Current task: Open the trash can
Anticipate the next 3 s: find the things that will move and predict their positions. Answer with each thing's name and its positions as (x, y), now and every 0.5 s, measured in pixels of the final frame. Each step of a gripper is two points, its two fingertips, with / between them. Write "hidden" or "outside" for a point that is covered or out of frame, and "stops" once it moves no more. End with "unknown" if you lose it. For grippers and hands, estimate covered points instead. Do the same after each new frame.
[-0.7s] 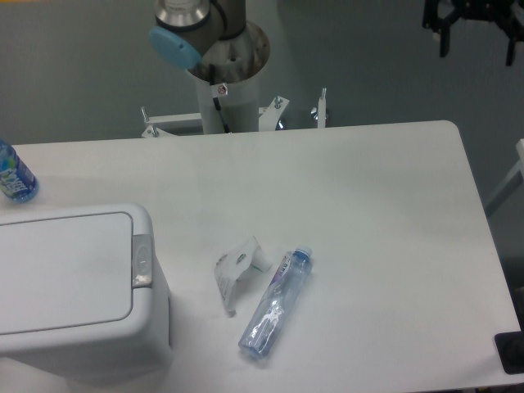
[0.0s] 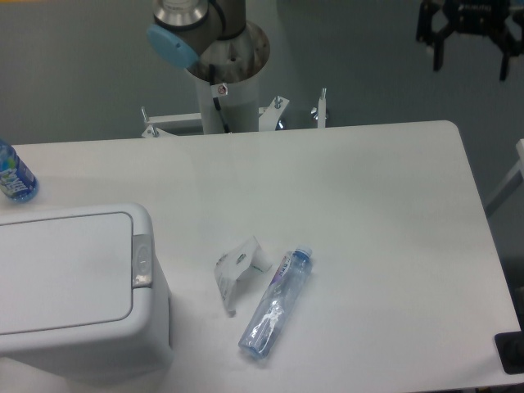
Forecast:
gripper: (507, 70)/(444, 62) (454, 148)/(386, 150) (338, 239)/(271, 242) (255, 263)/(189, 262) (223, 269)/(157, 265) (214, 270)/(149, 266) (214, 271)/(150, 267)

